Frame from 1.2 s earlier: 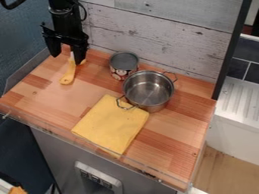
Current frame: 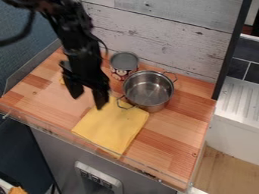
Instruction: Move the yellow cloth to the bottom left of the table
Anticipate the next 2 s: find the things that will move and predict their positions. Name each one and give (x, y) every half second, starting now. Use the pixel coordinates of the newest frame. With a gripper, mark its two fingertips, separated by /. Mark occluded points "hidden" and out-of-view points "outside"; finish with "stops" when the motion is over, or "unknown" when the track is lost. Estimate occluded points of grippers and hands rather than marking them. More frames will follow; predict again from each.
yellow cloth: (110, 125) (110, 125) (110, 122) (92, 106) (72, 102)
steel pot: (148, 91) (148, 91) (149, 90) (147, 85) (146, 84)
black robot gripper: (76, 98)/(100, 109) (89, 114)/(111, 128) (90, 118)/(112, 130) (73, 103)/(93, 114) (54, 99)/(74, 110)

